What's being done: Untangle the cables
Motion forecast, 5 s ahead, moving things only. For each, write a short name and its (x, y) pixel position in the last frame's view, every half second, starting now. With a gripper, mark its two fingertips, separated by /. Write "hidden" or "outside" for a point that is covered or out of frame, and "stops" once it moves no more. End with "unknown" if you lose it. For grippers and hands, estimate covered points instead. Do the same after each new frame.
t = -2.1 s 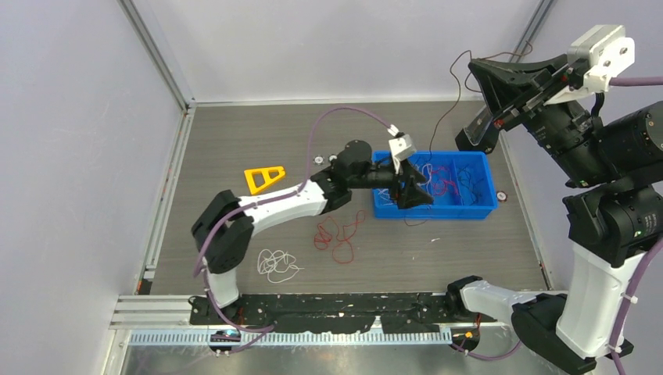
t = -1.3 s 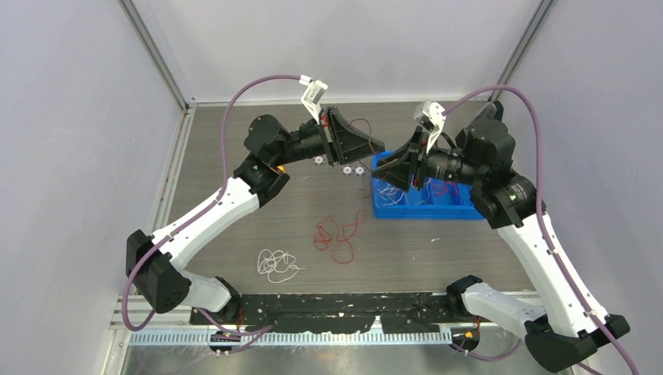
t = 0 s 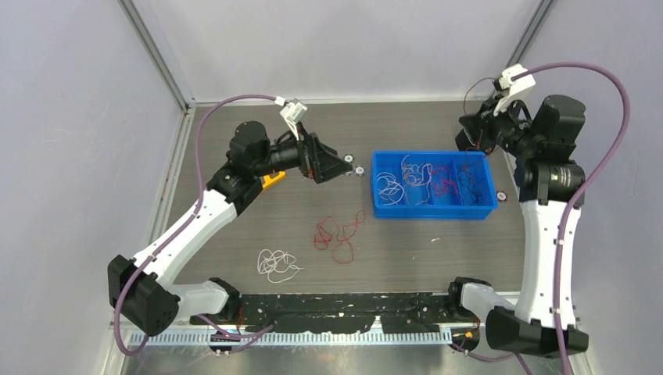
thin dark brown cable: (471, 124) (471, 166) (470, 180) stops
red cable: (339, 237) (339, 237) (339, 237) (339, 237) (339, 237) (339, 237) (340, 238) (361, 225) (399, 201) (437, 176) (451, 167)
robot's left gripper: (338, 152)/(352, 164) (327, 154)/(343, 170) (317, 173)/(334, 186) (312, 179)/(329, 193) (303, 199)/(320, 207) (269, 188)/(289, 190) (258, 190)/(280, 194) (259, 189)/(280, 194) (264, 184)/(283, 190) stops
robot's right gripper: (461, 118)/(462, 118) (468, 142)/(469, 142) (463, 175)/(469, 173) (475, 158)/(496, 151) (402, 181)/(420, 161) (341, 237)/(355, 216) (318, 245)/(337, 228) (339, 205)/(340, 204) (410, 112)/(411, 112) (437, 121)/(438, 120) (448, 126)/(449, 125)

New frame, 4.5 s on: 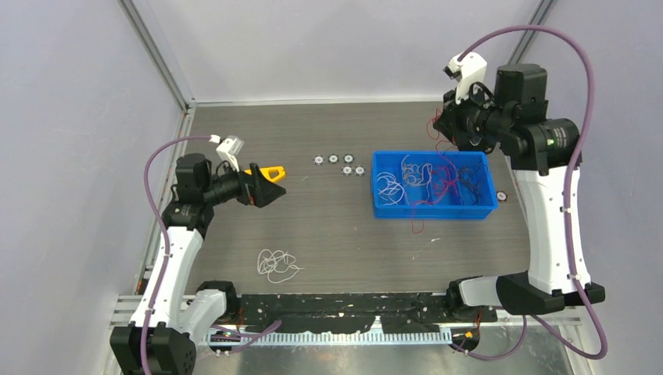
red cable: (440, 174) (452, 166) (450, 180) (446, 190) stops
white cable: (278, 265) (278, 265) (278, 265) (278, 265) (278, 265) (278, 265) (278, 265) hidden (375, 140) (397, 171) (395, 183)
robot's left gripper: (266, 182)/(285, 188) (266, 183)/(285, 189) (266, 183)/(285, 189) (265, 184)/(285, 190) (263, 185)/(284, 191) (256, 185)/(277, 189) (225, 184)/(246, 178) (227, 180)/(248, 176) (258, 171)/(277, 176) stops
robot's right gripper: (436, 124)/(437, 123) (450, 125)/(451, 125) (442, 160)/(442, 160) (438, 193)/(439, 193) (433, 190)/(456, 183) (362, 219)/(372, 191) (287, 282)/(285, 252) (284, 258)/(284, 257) (368, 140)/(369, 140) (383, 160)/(384, 160) (381, 170)/(382, 170)

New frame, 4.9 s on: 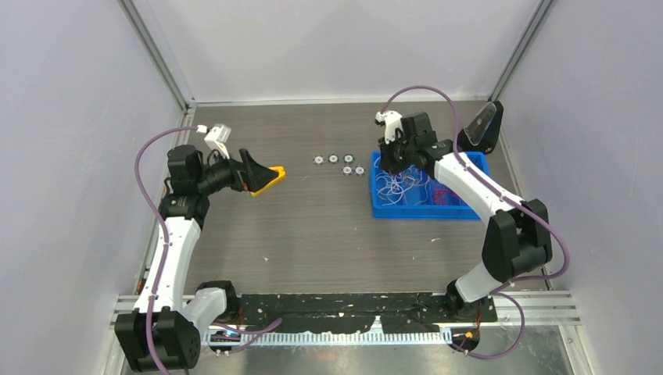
robot's right gripper: (381, 167)/(381, 167) (379, 195)/(388, 191) (409, 158)/(432, 144) (454, 161)/(472, 156) (459, 149)/(470, 147) (456, 152)/(468, 151) (460, 141)/(471, 140) (458, 153)/(468, 152) (473, 162)/(473, 162) (487, 171)/(487, 171) (474, 173)/(474, 172)

